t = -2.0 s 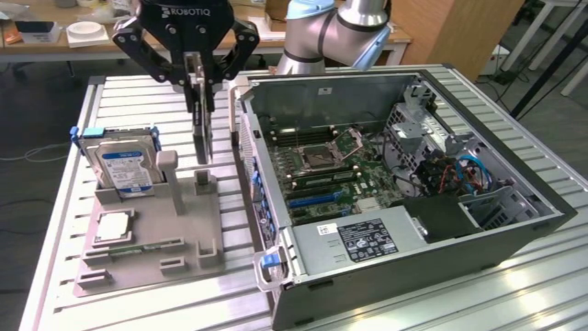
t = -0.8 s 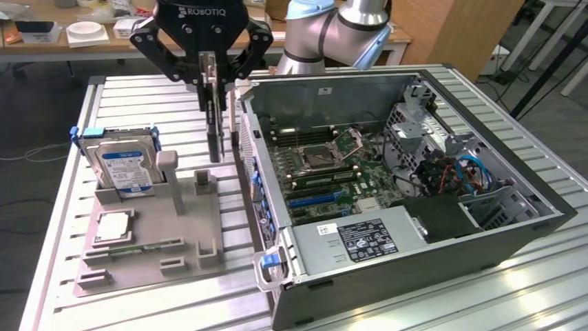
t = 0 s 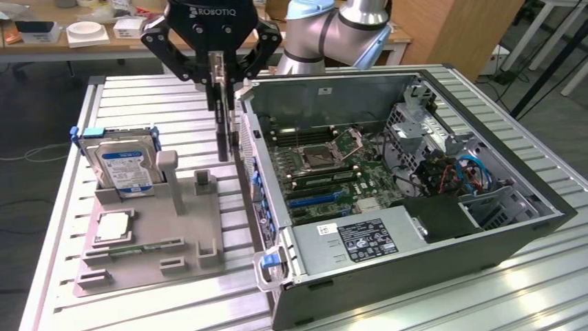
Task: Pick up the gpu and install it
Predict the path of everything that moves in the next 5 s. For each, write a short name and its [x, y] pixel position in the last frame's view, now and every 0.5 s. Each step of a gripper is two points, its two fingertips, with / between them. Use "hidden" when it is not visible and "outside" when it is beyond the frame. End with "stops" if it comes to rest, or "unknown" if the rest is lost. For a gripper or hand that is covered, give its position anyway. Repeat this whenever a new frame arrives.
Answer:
graphics card: [221, 108] [227, 107] [232, 106] [236, 105] [241, 105] [245, 104] [249, 104] [253, 103] [257, 103] [264, 102] [271, 102]
gripper: [229, 107]/[215, 108] [233, 107]/[219, 108] [238, 107]/[224, 107] [242, 106]/[228, 107] [246, 106]/[232, 107] [250, 106]/[236, 106] [254, 105]/[240, 106] [257, 104]/[244, 105] [261, 104]/[248, 104] [265, 102]/[252, 104] [271, 101]/[258, 103]

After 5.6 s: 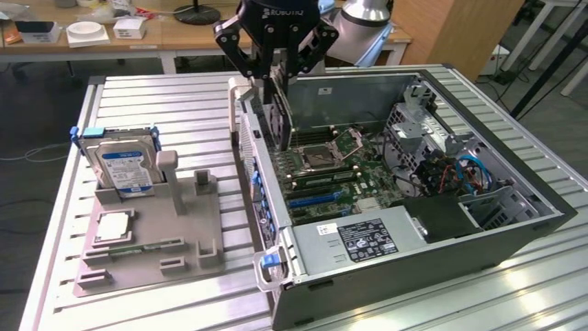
graphics card: [279, 101] [287, 100] [295, 100] [303, 99] [311, 98] [319, 98] [327, 97] [334, 96] [341, 95] [346, 95] [351, 94]
gripper: [279, 100]/[267, 102] [288, 99]/[275, 101] [295, 99]/[283, 100] [303, 98]/[291, 99] [311, 97]/[299, 98] [319, 96]/[307, 98] [326, 95]/[315, 97] [333, 95]/[322, 96] [339, 94]/[328, 96] [345, 94]/[334, 95] [351, 93]/[340, 94]

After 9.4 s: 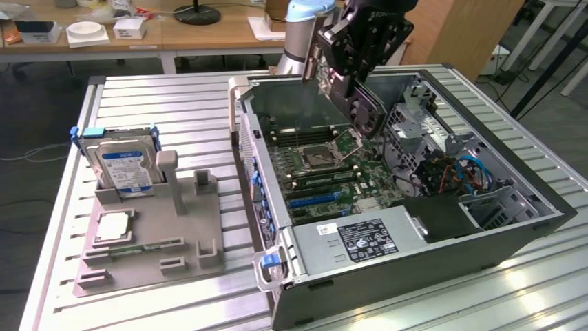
graphics card: [350, 93] [348, 93] [347, 93] [345, 92] [343, 92] [342, 91] [340, 91] [339, 91] stops

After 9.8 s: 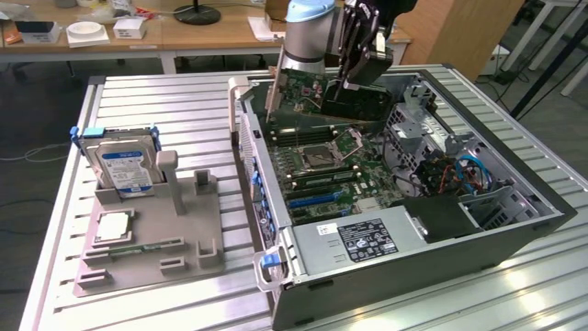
graphics card: [329, 96] [329, 96] [330, 97] [332, 99] [335, 102] [336, 104] [337, 106] [336, 107] [336, 111] [336, 116] [336, 120]
gripper: [339, 95]/[341, 102] [339, 95]/[341, 102] [341, 95]/[343, 103] [343, 97]/[346, 104] [344, 99]/[348, 107] [344, 101]/[349, 108] [346, 101]/[350, 108] [344, 103]/[349, 111] [344, 106]/[348, 114] [345, 111]/[349, 119] [346, 116]/[350, 123]

